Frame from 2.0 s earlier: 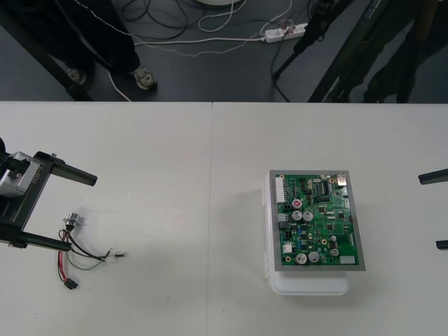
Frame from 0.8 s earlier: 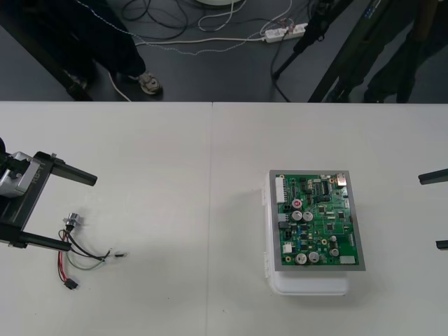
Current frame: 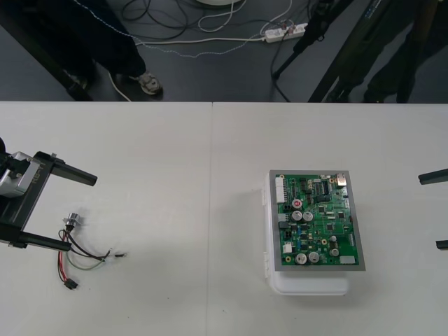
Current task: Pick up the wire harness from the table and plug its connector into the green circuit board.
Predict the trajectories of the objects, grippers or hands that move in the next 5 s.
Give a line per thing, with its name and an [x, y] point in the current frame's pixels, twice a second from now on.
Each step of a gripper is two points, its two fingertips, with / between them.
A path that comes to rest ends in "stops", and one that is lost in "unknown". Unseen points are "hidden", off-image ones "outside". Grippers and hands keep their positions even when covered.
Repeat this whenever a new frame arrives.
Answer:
robot's left gripper: [65, 247]/[90, 189] [65, 247]/[90, 189] [65, 247]/[90, 189] [67, 251]/[91, 194] [55, 252]/[84, 197] [38, 253]/[77, 206] [35, 243]/[83, 214] [47, 240]/[90, 221] [42, 221]/[82, 219] [46, 213]/[82, 216] [46, 222]/[81, 228]
robot's right gripper: [434, 238]/[419, 181] [434, 238]/[419, 181] [434, 238]/[419, 181] [434, 238]/[419, 181] [434, 238]/[419, 181] [426, 251]/[409, 196] [416, 249]/[400, 191] [402, 244]/[390, 185] [405, 220]/[398, 169] [375, 223]/[366, 176] [368, 208]/[360, 160]

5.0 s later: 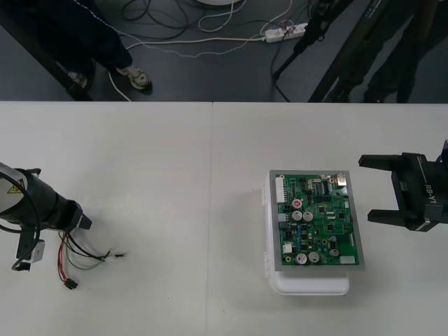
wire harness: [83, 251] [83, 251] [84, 251] [86, 250] [92, 237] [103, 218] [101, 208] [104, 215] [141, 213] [181, 231] [182, 239]
robot's left gripper: [46, 222]/[81, 228] [48, 219]/[83, 224] [53, 220]/[82, 224] [63, 225]/[75, 227] [69, 213]/[81, 215] [75, 195]/[87, 193] [70, 188]/[81, 182] [65, 214]/[74, 201] [107, 230]/[113, 212] [151, 266]/[155, 244] [162, 305]/[168, 281]
robot's right gripper: [368, 208]/[360, 160] [358, 233]/[342, 181] [372, 219]/[359, 165] [388, 202]/[381, 148] [398, 203]/[394, 147] [400, 209]/[395, 154] [391, 221]/[382, 163] [387, 231]/[375, 172] [388, 230]/[376, 171] [384, 236]/[371, 176] [385, 235]/[371, 175]

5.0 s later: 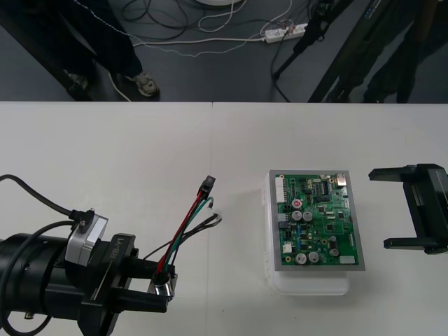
wire harness: [182, 239] [199, 239] [228, 233] [226, 239] [224, 244] stops
robot's left gripper: [162, 305]/[168, 281] [181, 313]/[188, 287] [202, 310]/[212, 286] [195, 315]/[208, 294] [182, 321]/[197, 301] stops
robot's right gripper: [385, 235]/[371, 175] [385, 235]/[371, 175] [386, 234]/[373, 173] [386, 234]/[373, 173] [388, 232]/[374, 172] [395, 226]/[379, 165] [381, 215]/[361, 156] [342, 225]/[315, 163] [320, 227]/[287, 163] [304, 228]/[266, 162] [298, 224]/[253, 161]

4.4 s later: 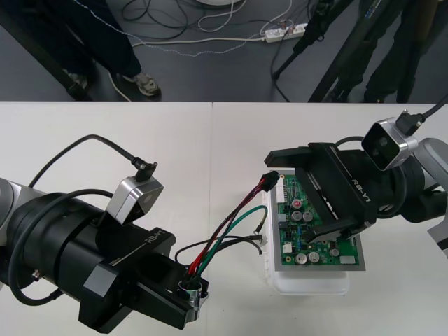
wire harness: [224, 245] [223, 245] [223, 246] [223, 246] [223, 246] [224, 247] [227, 242] [245, 227] [263, 211] [281, 192] [293, 188]
robot's left gripper: [182, 321]/[197, 301] [180, 322]/[196, 302] [180, 322]/[196, 302] [180, 322]/[196, 302] [180, 322]/[196, 302] [180, 323]/[196, 302] outside/[205, 290] outside/[206, 284] [152, 285]/[181, 235] [130, 259]/[155, 212] [130, 244]/[148, 184]
robot's right gripper: [306, 227]/[271, 161] [300, 223]/[256, 161] [297, 224]/[244, 159] [296, 231]/[240, 164] [287, 218]/[248, 172] [271, 197]/[264, 189] [271, 197]/[264, 189] [271, 197]/[264, 189] [295, 184]/[288, 176] [331, 175]/[325, 167] [349, 178]/[343, 170]

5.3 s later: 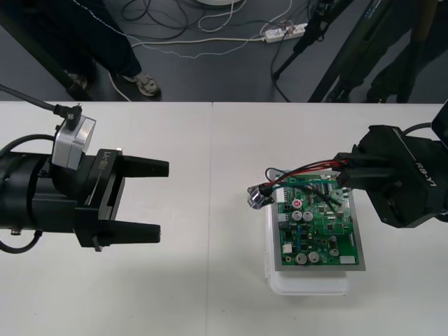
wire harness: [300, 186] [290, 186] [281, 187] [271, 188] [262, 192] [253, 196] [249, 198] stops
robot's left gripper: [156, 234]/[166, 177] [178, 219]/[182, 151] [200, 214]/[204, 149] [214, 196]/[217, 135] [232, 189]/[236, 127] [243, 200]/[249, 136] [247, 206]/[254, 142] [238, 209]/[247, 144] [243, 237]/[257, 166] [243, 230]/[258, 157] [242, 230]/[257, 157]
robot's right gripper: [340, 170]/[336, 163] [317, 163]/[316, 155] [298, 175]/[299, 167] [290, 172]/[290, 163] [275, 185]/[275, 176] [264, 190]/[264, 182] stops

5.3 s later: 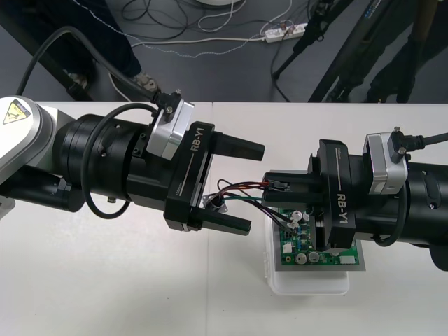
wire harness: [248, 200] [248, 200] [248, 200] [248, 200] [248, 200] [248, 200] [246, 209] [222, 201] [215, 214] [217, 226] [219, 235]
robot's left gripper: [245, 230]/[258, 164] [249, 216]/[259, 165] [255, 190]/[255, 187] [255, 190]/[255, 189] [255, 190]/[255, 189] [255, 190]/[255, 189] [250, 197]/[250, 196] [220, 190]/[220, 189] [207, 207]/[207, 206] [207, 223]/[207, 222] [214, 236]/[214, 235]
robot's right gripper: [263, 191]/[263, 182] [263, 191]/[263, 182] [263, 190]/[263, 181] [263, 189]/[263, 180] [262, 208]/[264, 157] [263, 218]/[266, 146] [297, 232]/[290, 163] [349, 236]/[334, 172] [385, 244]/[369, 186] [401, 238]/[397, 185] [413, 241]/[410, 190]

